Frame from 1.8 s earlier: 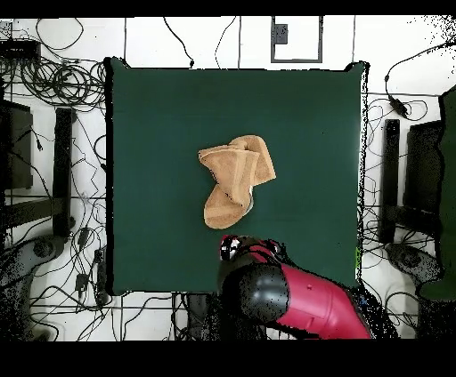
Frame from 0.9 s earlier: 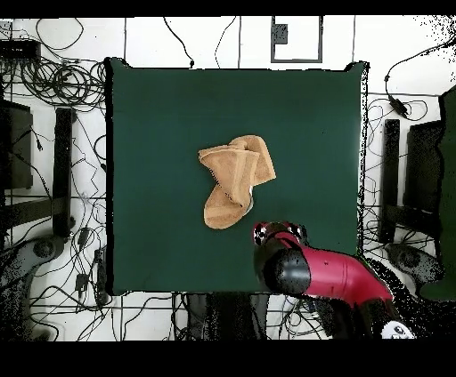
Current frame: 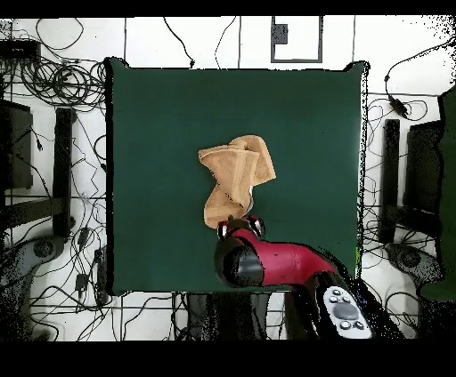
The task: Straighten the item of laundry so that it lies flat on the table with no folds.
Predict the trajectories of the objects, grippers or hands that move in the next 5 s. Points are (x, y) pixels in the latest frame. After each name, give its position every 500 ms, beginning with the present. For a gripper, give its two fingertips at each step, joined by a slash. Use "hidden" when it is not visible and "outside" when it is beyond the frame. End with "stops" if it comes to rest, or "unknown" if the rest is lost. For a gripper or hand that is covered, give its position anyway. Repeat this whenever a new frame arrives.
gripper: (233, 217)/(247, 214) (216, 207)/(230, 205) (224, 201)/(238, 199) (224, 195)/(237, 194) (223, 191)/(237, 191) (225, 189)/(239, 190) (227, 187)/(240, 188) (234, 186)/(234, 186) (237, 185)/(237, 185) (228, 187)/(228, 187) (240, 183)/(240, 183)

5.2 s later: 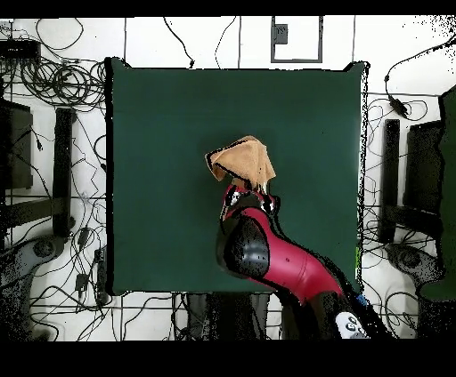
tan towel: (242, 179) (244, 180) (263, 189) (286, 191) (296, 188) (308, 191) (327, 187) (338, 184) (320, 174) (291, 153) (274, 154)
gripper: (253, 182)/(253, 182) (256, 182)/(256, 182) (280, 189)/(280, 189) (310, 181)/(310, 181) (320, 175)/(320, 175) (329, 178)/(329, 178) (348, 177)/(348, 177) (360, 178)/(360, 178) (336, 169)/(336, 169) (295, 149)/(295, 149) (278, 151)/(278, 151)

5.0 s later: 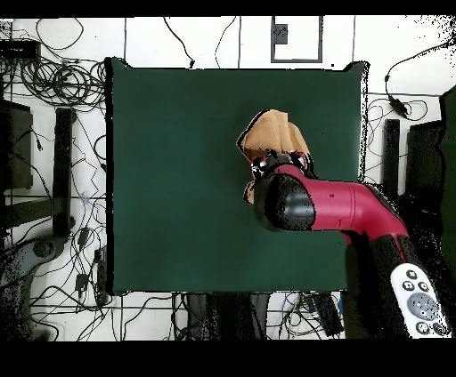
tan towel: (274, 154) (274, 157) (268, 156) (262, 155) (262, 155) (262, 155) (262, 155) (262, 155) (262, 155) (260, 156) (255, 157)
gripper: (279, 151)/(279, 151) (280, 158)/(292, 158) (268, 156)/(285, 157) (270, 159)/(287, 162) (278, 149)/(294, 152) (281, 139)/(296, 143) (276, 134)/(291, 139) (273, 128)/(288, 134) (272, 138)/(284, 144) (248, 148)/(260, 153) (239, 149)/(252, 155)

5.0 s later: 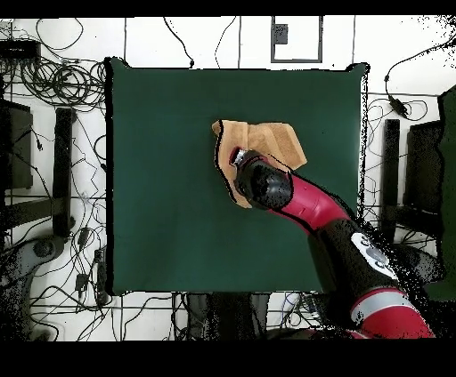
gripper: (239, 149)/(252, 155) (238, 151)/(250, 156) (249, 151)/(261, 157) (277, 160)/(289, 166) (276, 157)/(289, 161) (247, 143)/(262, 145) (264, 143)/(278, 146) (255, 144)/(268, 148) (221, 141)/(235, 143) (206, 143)/(220, 146) (207, 145)/(221, 149)

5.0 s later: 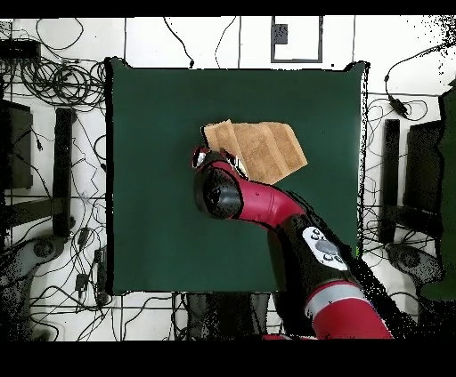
gripper: (207, 145)/(221, 149) (236, 146)/(249, 151) (276, 152)/(287, 159) (263, 158)/(276, 162) (249, 158)/(262, 161) (267, 160)/(279, 163) (267, 159)/(280, 162) (268, 159)/(280, 162) (270, 159)/(283, 162) (277, 184)/(291, 187) (263, 209)/(276, 212)

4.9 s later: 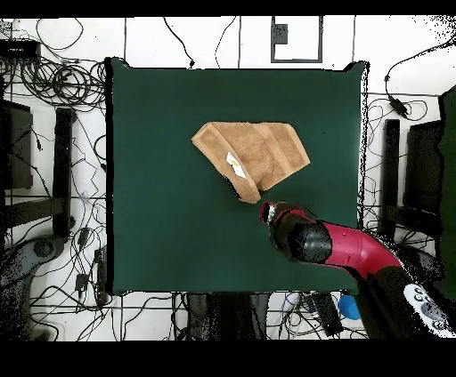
gripper: (269, 203)/(283, 205) (254, 215)/(267, 217) (249, 215)/(263, 217) (254, 202)/(268, 204) (274, 186)/(287, 190) (286, 178)/(298, 182) (273, 166)/(286, 170) (258, 158)/(271, 161) (252, 160)/(265, 164) (253, 168)/(265, 173) (245, 173)/(256, 178)

